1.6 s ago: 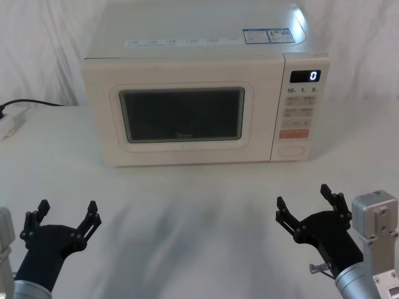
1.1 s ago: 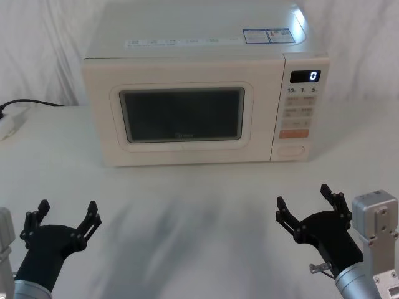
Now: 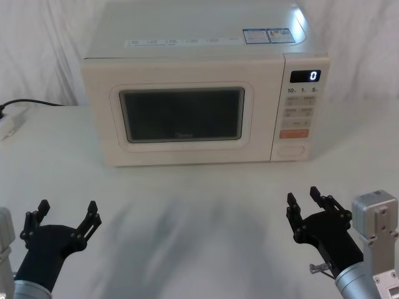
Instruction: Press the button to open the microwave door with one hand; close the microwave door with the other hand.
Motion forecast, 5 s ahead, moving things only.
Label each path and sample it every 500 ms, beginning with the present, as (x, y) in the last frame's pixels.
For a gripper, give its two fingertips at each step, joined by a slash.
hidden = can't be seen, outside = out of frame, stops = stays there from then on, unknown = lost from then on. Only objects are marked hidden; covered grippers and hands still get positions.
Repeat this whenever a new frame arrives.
right gripper: (291, 195)/(314, 189) (292, 193)/(308, 188) (294, 191)/(303, 188) (293, 185)/(298, 184) (287, 174)/(292, 173) (285, 163)/(289, 163) (289, 157)/(294, 156) (291, 151)/(295, 151) (294, 149)/(299, 148) stops

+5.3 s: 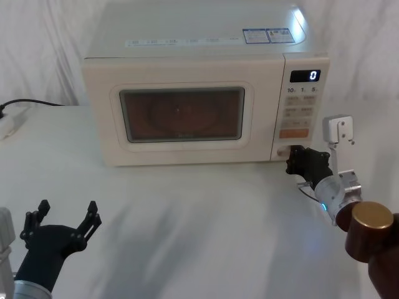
microwave door: (185, 113) (175, 148) (142, 171) (129, 178) stops
left gripper: (45, 202)/(93, 203) (45, 202)/(93, 203) (45, 202)/(93, 203) (45, 202)/(93, 203) (45, 202)/(93, 203) (46, 202)/(92, 203) (48, 201)/(90, 202) (50, 201)/(88, 202) (58, 202)/(79, 203) (64, 202)/(71, 202) (63, 191)/(68, 191)
right gripper: (292, 147)/(297, 146) (290, 147)/(294, 146) (294, 147)/(298, 146) (293, 154)/(297, 153) (289, 160)/(294, 159) (289, 160)/(294, 159) (290, 159)/(294, 158) (290, 158)/(295, 157) stops

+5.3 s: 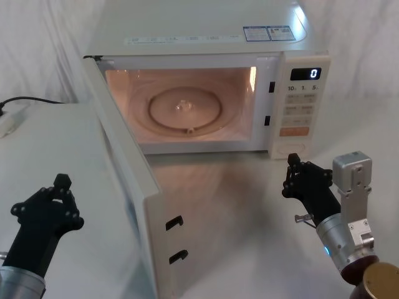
microwave door: (128, 178) (128, 178) (138, 173) (160, 160) (176, 145) (183, 133) (185, 125) (186, 119) (186, 115) (187, 112) (189, 110)
left gripper: (60, 176)/(65, 176) (79, 156)/(84, 157) (107, 137)/(112, 138) (131, 121)/(136, 122) (151, 103)/(156, 104) (165, 96)/(170, 97) (171, 89)/(176, 91) (175, 83)/(180, 84) (179, 78)/(184, 79) (182, 74)/(187, 75) (184, 72)/(189, 73)

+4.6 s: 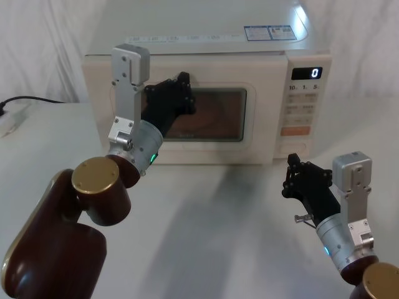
left gripper: (183, 73)/(187, 74) (185, 72)/(189, 72) (188, 72)/(193, 72) (190, 75)/(194, 76) (176, 99)/(181, 101) (127, 137)/(132, 138) (104, 165)/(109, 166) (106, 169)/(111, 170) (111, 167)/(116, 168) (115, 166)/(120, 168) (115, 165)/(120, 166)

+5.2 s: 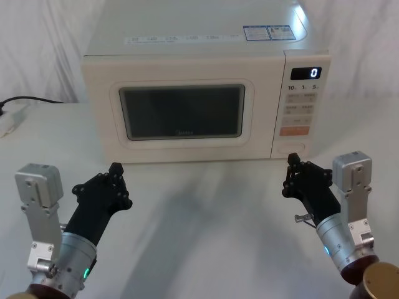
left gripper: (115, 164)/(120, 165) (115, 164)/(120, 165) (115, 165)/(120, 166) (115, 166)/(120, 168) (115, 166)/(120, 168) (115, 166)/(120, 168) (112, 165)/(124, 167) (109, 163)/(128, 166) (101, 163)/(135, 167) (97, 163)/(140, 168) (97, 163)/(140, 168)
right gripper: (291, 155)/(295, 154) (291, 155)/(295, 154) (289, 156)/(296, 155) (286, 158)/(298, 155) (277, 159)/(305, 152) (272, 161)/(311, 151) stops

